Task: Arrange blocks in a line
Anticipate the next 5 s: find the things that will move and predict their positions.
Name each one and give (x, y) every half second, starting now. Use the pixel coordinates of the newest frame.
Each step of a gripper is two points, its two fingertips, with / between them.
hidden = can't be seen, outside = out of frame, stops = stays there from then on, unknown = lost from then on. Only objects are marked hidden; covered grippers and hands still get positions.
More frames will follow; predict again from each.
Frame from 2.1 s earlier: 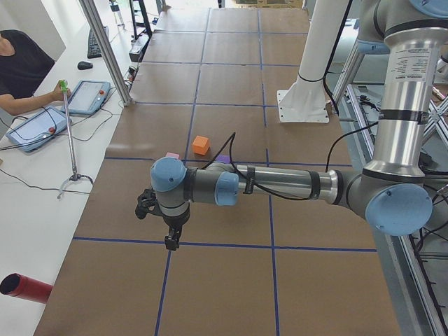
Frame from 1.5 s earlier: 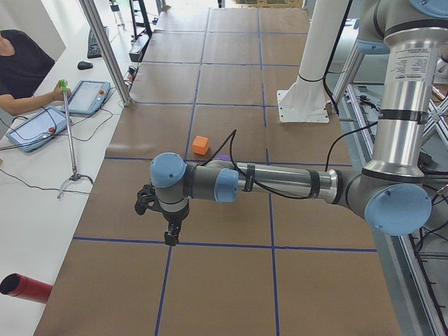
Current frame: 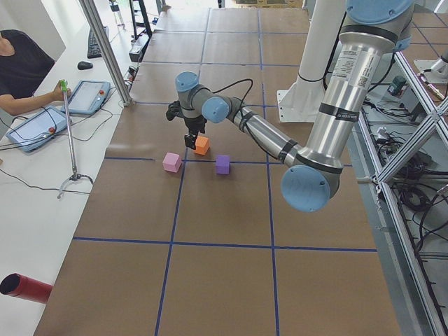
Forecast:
orange cube: (201, 145) (201, 145) (201, 145) (201, 145) (201, 145) (199, 144) (197, 143) (194, 142) (191, 138) (189, 139) (191, 149)
robot's left gripper: (194, 149)/(203, 134) (198, 144)/(205, 130) (200, 148)/(207, 134) (198, 149)/(204, 135) (196, 150)/(203, 137) (199, 152)/(205, 138) (201, 152)/(205, 141) (194, 145)/(198, 137) (192, 134)/(196, 125) (190, 146)/(194, 136) (193, 155)/(195, 145)

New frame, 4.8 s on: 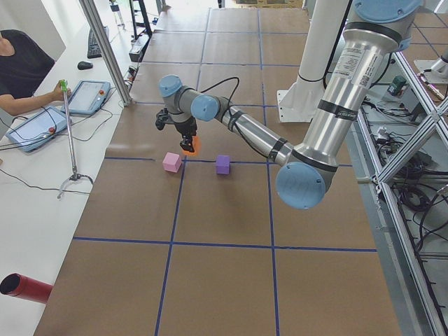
orange cube: (191, 146) (190, 152) (193, 157) (193, 163) (194, 164) stops
robot's left gripper: (192, 152)/(195, 142) (190, 158)/(193, 148) (194, 163)/(196, 153) (194, 170)/(197, 160) (197, 169)/(199, 159) (198, 170)/(200, 160) (199, 171)/(201, 161) (197, 173)/(201, 157) (196, 171)/(200, 155) (190, 171)/(194, 154) (178, 165)/(183, 147)

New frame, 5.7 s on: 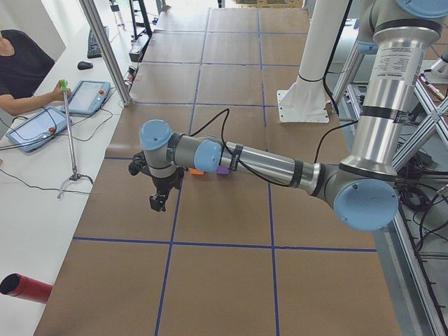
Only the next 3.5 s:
robot's left gripper: (163, 210)/(177, 190) (170, 255)/(185, 233) (175, 263)/(189, 240) (175, 261)/(187, 236) (179, 261)/(189, 235) stops

